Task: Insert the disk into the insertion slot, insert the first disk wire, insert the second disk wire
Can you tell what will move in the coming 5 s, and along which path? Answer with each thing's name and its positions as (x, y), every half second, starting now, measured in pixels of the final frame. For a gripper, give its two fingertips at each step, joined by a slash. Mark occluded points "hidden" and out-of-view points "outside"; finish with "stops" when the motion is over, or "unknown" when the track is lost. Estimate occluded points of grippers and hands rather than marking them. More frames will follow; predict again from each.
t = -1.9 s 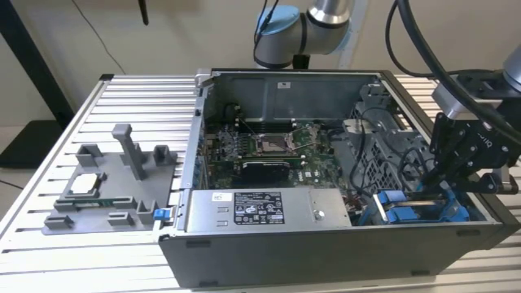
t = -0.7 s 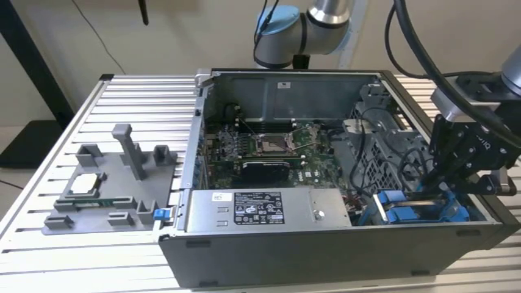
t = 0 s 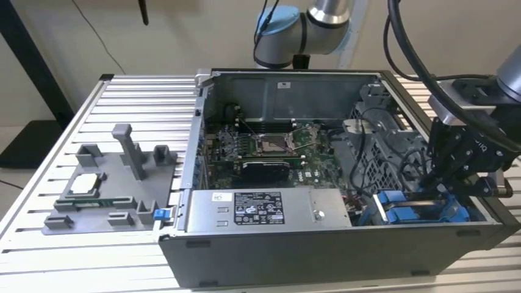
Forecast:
gripper: (428, 193)/(428, 193) (421, 164)/(449, 214) (425, 157)/(455, 208) (430, 149)/(462, 200) (431, 149)/(463, 200) (431, 149)/(463, 200) (433, 144)/(466, 195) (432, 142)/(465, 192) (437, 141)/(471, 191) (442, 140)/(477, 189) (445, 140)/(482, 189)

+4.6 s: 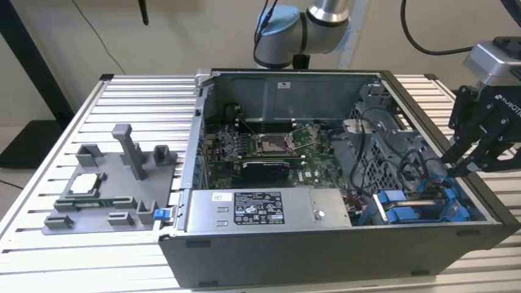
gripper: (442, 140)/(478, 189) (446, 140)/(482, 189) (446, 140)/(483, 189) (446, 140)/(483, 189) (447, 140)/(484, 189) (448, 142)/(484, 191) (447, 144)/(483, 192) (455, 173)/(455, 173) stops

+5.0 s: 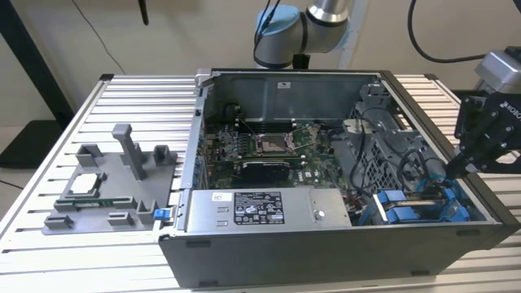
gripper: (454, 174)/(454, 174) (452, 172)/(452, 172) (449, 168)/(449, 168) (446, 163)/(446, 163) (443, 161)/(443, 161) (435, 161)/(435, 161) (426, 162)/(426, 162) (424, 165)/(424, 165) (419, 171)/(419, 171) (416, 175)/(416, 175) (419, 177)/(419, 177)

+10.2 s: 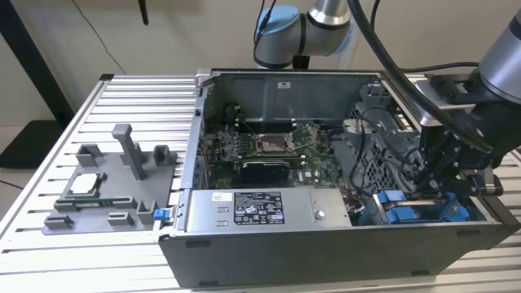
gripper: (423, 187)/(423, 187) (424, 187)/(424, 187) (424, 187)/(424, 187) (424, 188)/(424, 188) (423, 189)/(423, 189) (422, 189)/(422, 189) (422, 189)/(422, 189) (421, 190)/(421, 190) (420, 192)/(420, 192) (412, 163)/(438, 215) (416, 155)/(444, 208)

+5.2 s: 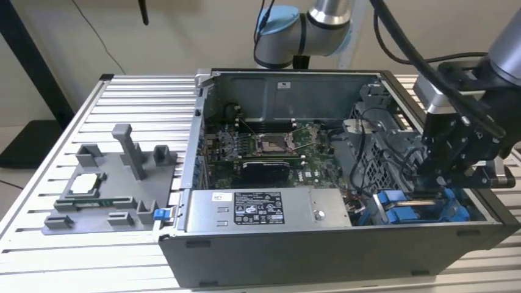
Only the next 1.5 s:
gripper: (419, 152)/(447, 205) (424, 143)/(454, 197) (429, 134)/(462, 188) (434, 126)/(469, 180)

